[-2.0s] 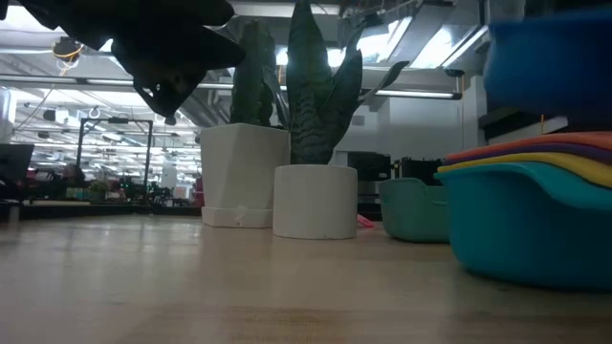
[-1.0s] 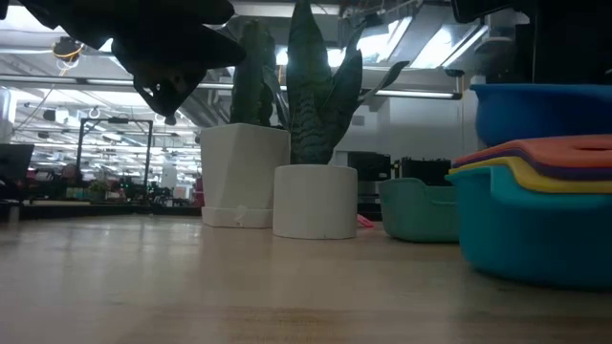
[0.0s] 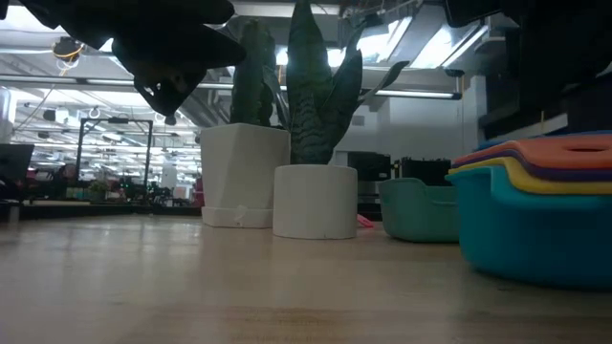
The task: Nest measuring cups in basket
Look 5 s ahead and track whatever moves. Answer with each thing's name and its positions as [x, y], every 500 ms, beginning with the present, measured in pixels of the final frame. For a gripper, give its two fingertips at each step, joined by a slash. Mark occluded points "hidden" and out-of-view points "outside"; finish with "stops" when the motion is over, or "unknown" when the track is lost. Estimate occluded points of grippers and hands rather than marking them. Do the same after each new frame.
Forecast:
robot's left gripper: [247, 53]/[236, 20] [247, 53]/[236, 20] [248, 51]/[237, 18] [256, 54]/[248, 22] [284, 86]/[282, 62] [400, 192]/[412, 173] [508, 188]/[534, 160] [507, 190]/[534, 162] [463, 132]/[479, 103] outside outside
robot's right gripper: [536, 111]/[535, 117] [570, 108]/[568, 115] outside outside outside outside outside outside outside outside outside

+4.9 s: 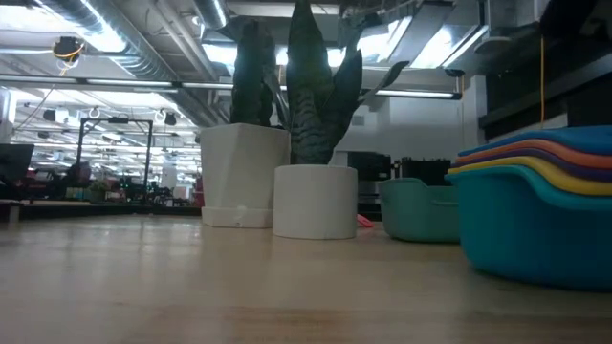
robot's left gripper: outside outside [134, 22]/[124, 10] [132, 32]/[122, 21] stops
robot's right gripper: outside [518, 65]/[513, 69] [475, 56]/[472, 61] [473, 55]/[470, 60] [481, 48]/[478, 54] [469, 59]/[468, 65] [471, 64]/[470, 69] [465, 61]/[463, 67] [456, 54]/[455, 60] [455, 62]/[451, 83] [421, 61]/[435, 67]

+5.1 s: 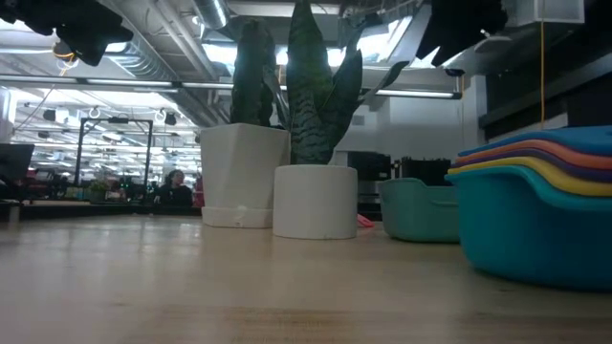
pink measuring cup: [352, 220] [352, 220] [352, 220] [352, 220] [352, 220] [352, 220] [352, 220] [354, 218] [356, 213] [360, 198] hidden
robot's right gripper: [421, 59]/[435, 65] [399, 81]/[409, 94] [377, 151]/[387, 168] [351, 183]/[359, 200] [344, 199]/[353, 208] [337, 204]/[347, 206] [336, 220]/[345, 220] [335, 219]/[342, 219] [337, 219]/[341, 219] [340, 212]/[340, 212] [384, 140]/[384, 140]

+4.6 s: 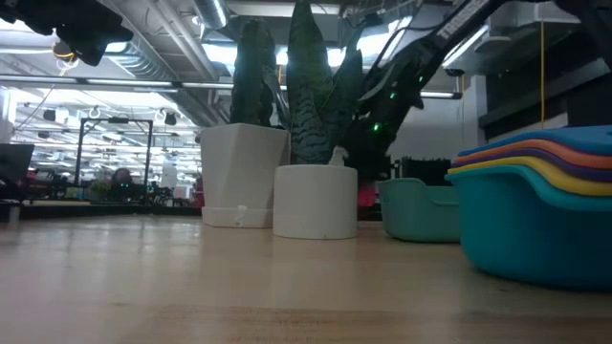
pink measuring cup: [361, 195] hidden hidden hidden hidden hidden hidden hidden [406, 19] [401, 13] [410, 10]
robot's left gripper: [132, 32]/[122, 21] [132, 32]/[123, 20] [132, 32]/[123, 20] [132, 32]/[123, 20] [132, 32]/[123, 20] [132, 32]/[123, 20] [132, 32]/[123, 20] [158, 2]/outside outside [341, 0]/outside [354, 13]/outside
robot's right gripper: [341, 203]/[341, 203] [397, 118]/[398, 119] [447, 5]/[448, 7] outside outside outside outside [458, 12]/[457, 16] outside outside outside/[415, 2]

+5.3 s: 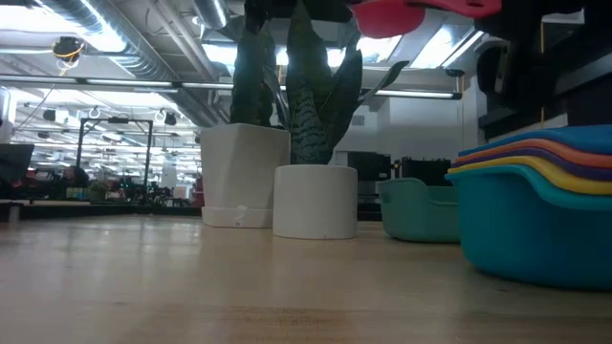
pink measuring cup: [409, 9] [400, 0] [397, 2] [394, 4] hidden hidden hidden hidden [543, 22] [552, 60] [548, 103]
robot's left gripper: [355, 15]/[364, 2] [355, 18]/[365, 5] [356, 27]/[363, 19] [359, 24]/[362, 20] [361, 24]/[361, 24] outside outside outside [523, 59]/[524, 59] [495, 109]/[500, 105] [494, 112]/[500, 108]
robot's right gripper: outside outside outside outside outside outside [487, 51]/[484, 59] [496, 79]/[493, 86] [496, 79]/[493, 86] [495, 81]/[492, 88] [495, 92]/[492, 98]

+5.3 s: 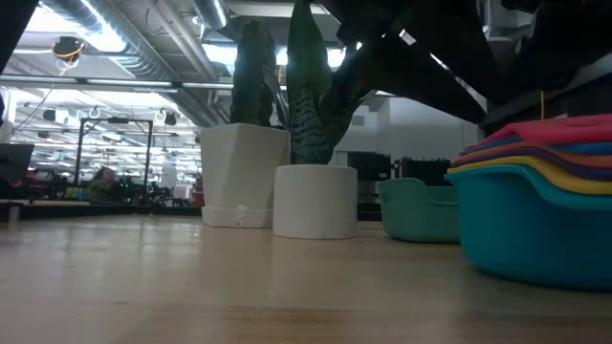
robot's left gripper: [488, 116]/[506, 104] [482, 108]/[503, 93] outside outside [3, 99]/[3, 101] outside outside outside outside outside outside

